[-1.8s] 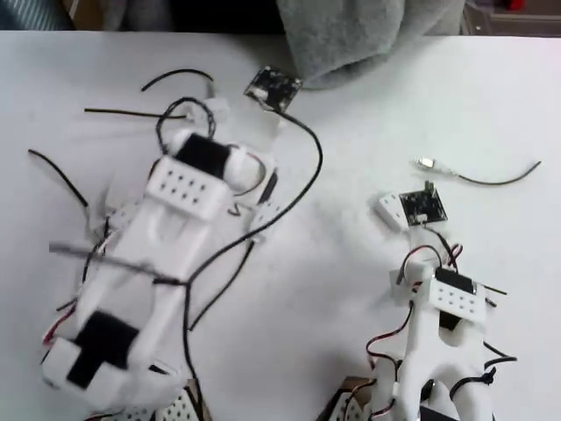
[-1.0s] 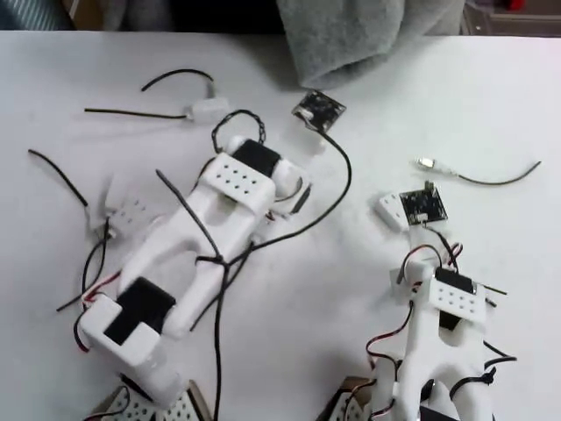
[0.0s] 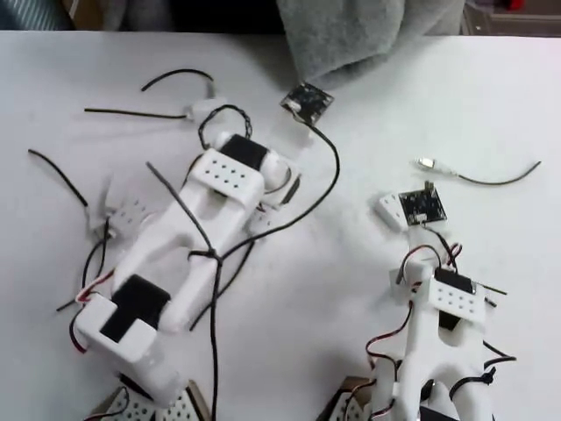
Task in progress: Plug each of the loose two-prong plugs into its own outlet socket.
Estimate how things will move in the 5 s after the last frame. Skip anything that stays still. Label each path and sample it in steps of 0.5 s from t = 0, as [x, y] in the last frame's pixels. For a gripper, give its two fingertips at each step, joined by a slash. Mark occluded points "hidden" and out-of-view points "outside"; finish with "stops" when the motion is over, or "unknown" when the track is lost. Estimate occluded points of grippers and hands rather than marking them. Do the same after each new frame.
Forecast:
left gripper: [264, 214]/[253, 207] [266, 215]/[255, 208] [267, 217]/[257, 210] [267, 217]/[257, 210] [265, 215]/[254, 208] [264, 215]/[253, 208] [263, 217]/[253, 210] [264, 220]/[252, 212] [272, 227]/[250, 213] [279, 234]/[248, 215] [270, 228]/[242, 214]

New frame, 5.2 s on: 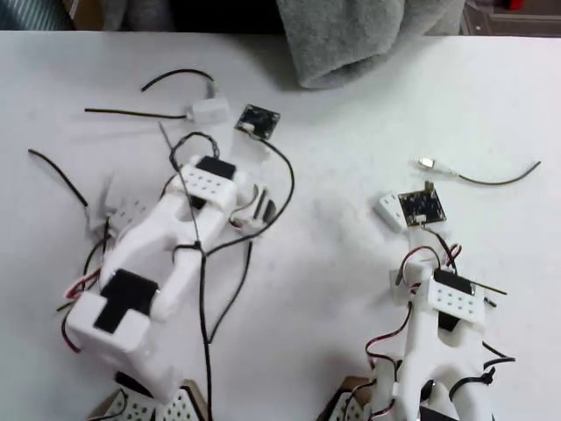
white outlet socket with black cord: [255, 219] [249, 211] [218, 135] [204, 119] [202, 87] [214, 76] [230, 73] stops
left gripper: [265, 224]/[240, 214] [263, 219]/[238, 207] [233, 135]/[208, 126] [219, 118]/[195, 110] [219, 88]/[184, 80] [169, 78]/[133, 75] [107, 75]/[72, 78] outside outside outside outside
right gripper: [410, 268]/[419, 271] [410, 268]/[419, 271] [410, 268]/[419, 271] [410, 268]/[419, 271] [410, 268]/[419, 271] [409, 268]/[418, 271] [407, 268]/[416, 271] [407, 264]/[415, 267] [406, 256]/[415, 259] [401, 236]/[413, 237] [396, 215]/[412, 216]

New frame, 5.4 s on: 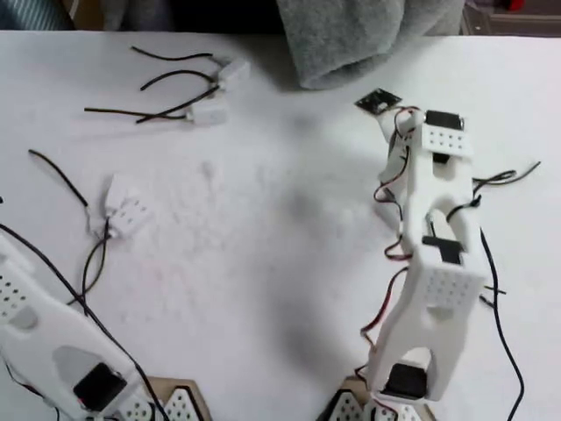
white outlet socket with black cord: [393, 212] [391, 212] [391, 212] [392, 214] [378, 214] [341, 210] [304, 215] [267, 222] [246, 226] stops
left gripper: outside outside [15, 195]/[0, 202] [22, 202]/[1, 203] [27, 207]/[2, 204] [28, 209]/[3, 204] [36, 209]/[9, 205] [45, 209]/[16, 206] [58, 207]/[30, 208] [76, 203]/[51, 210] [94, 199]/[73, 212]
right gripper: [392, 198]/[410, 198] [387, 194]/[412, 194] [392, 200]/[416, 199] [388, 212]/[412, 207] [369, 214]/[392, 208] [330, 202]/[353, 198] [293, 206]/[316, 203] [256, 212]/[278, 210] [233, 214]/[256, 212] [233, 207]/[258, 206] [233, 200]/[259, 199]

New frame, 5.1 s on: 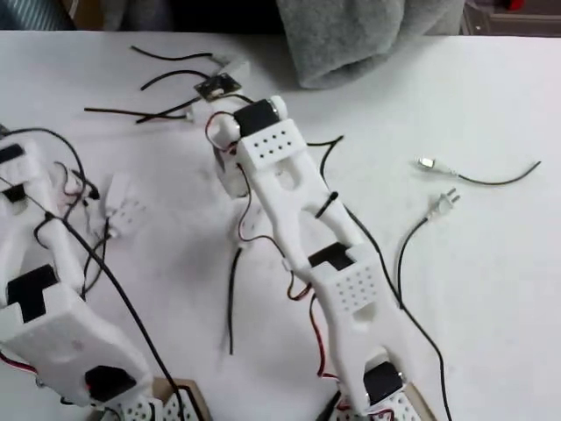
white two-prong plug with black cord: [95, 223] [100, 224] [105, 224] [107, 225] [104, 222] [90, 197] [83, 139] [107, 147] [161, 170] [177, 140] [163, 147]
white outlet socket with black cord: [130, 218] [137, 219] [145, 221] [146, 221] [146, 221] [146, 221] [146, 221] [146, 221] hidden hidden hidden
white connector block with black cord: [117, 194] [126, 194] [135, 195] [137, 195] [137, 195] [137, 195] [137, 195] [137, 195] hidden [137, 195] [137, 195]
left gripper: [97, 198]/[77, 212] [108, 200]/[85, 215] [118, 202]/[93, 219] [110, 211]/[96, 219] [104, 210]/[94, 216] [92, 184]/[81, 191] [88, 127]/[76, 133] [111, 141]/[99, 147] [163, 163]/[153, 168] [178, 131]/[172, 140] [163, 137]/[160, 147]
right gripper: [233, 198]/[259, 198] [230, 202]/[256, 201] [227, 205]/[253, 203] [226, 206]/[252, 203] [227, 204]/[253, 202] [239, 189]/[264, 186] [280, 156]/[301, 155] [293, 150]/[313, 149] [295, 148]/[315, 147] [298, 142]/[318, 141] [268, 190]/[288, 185]

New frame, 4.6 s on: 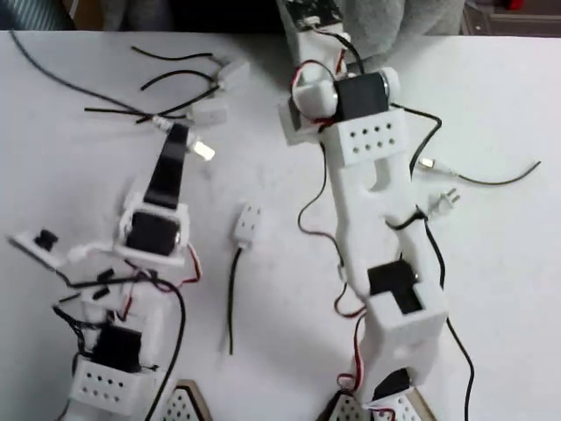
white two-prong plug with black cord: [180, 134] [159, 150] [164, 149] [169, 148] [174, 146] [178, 147] [176, 145] [172, 147] [168, 151] [161, 146] [163, 140]
left gripper: [181, 125]/[176, 134] [159, 140]/[156, 150] [160, 141]/[157, 150] [161, 141]/[159, 151] [162, 141]/[160, 151] [172, 143]/[169, 153] [168, 143]/[166, 153] [163, 143]/[162, 152] [160, 142]/[158, 152] [152, 142]/[151, 151] [154, 144]/[153, 153]
right gripper: [298, 141]/[318, 140] [260, 203]/[280, 196] [245, 191]/[265, 184] [230, 180]/[249, 172] [215, 168]/[233, 160] [224, 155]/[243, 147] [237, 145]/[257, 138] [222, 161]/[241, 152] [200, 182]/[217, 172] [196, 180]/[214, 169] [205, 171]/[223, 160]

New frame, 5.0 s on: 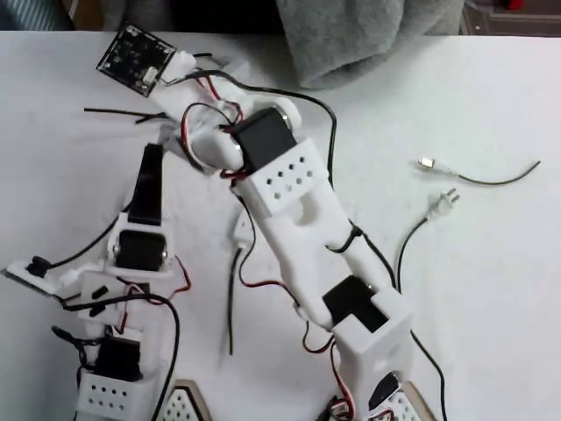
white two-prong plug with black cord: [163, 140] [170, 143] [177, 146] [176, 152] [172, 158] [168, 165] [188, 153] hidden hidden hidden hidden
left gripper: [154, 144]/[153, 153] [161, 147]/[159, 156] [167, 149]/[165, 158] [171, 152]/[165, 157] [174, 154]/[165, 155] [177, 156]/[165, 153] [216, 158]/[203, 156] [238, 188]/[227, 184] [244, 203]/[233, 198] [245, 207]/[234, 203] [247, 212]/[235, 208]
right gripper: [205, 171]/[223, 160] [260, 170]/[278, 162] [315, 169]/[334, 164] [345, 196]/[362, 194] [368, 231]/[384, 231] [392, 266]/[405, 268] [398, 273]/[410, 276] [408, 276]/[419, 280] stops

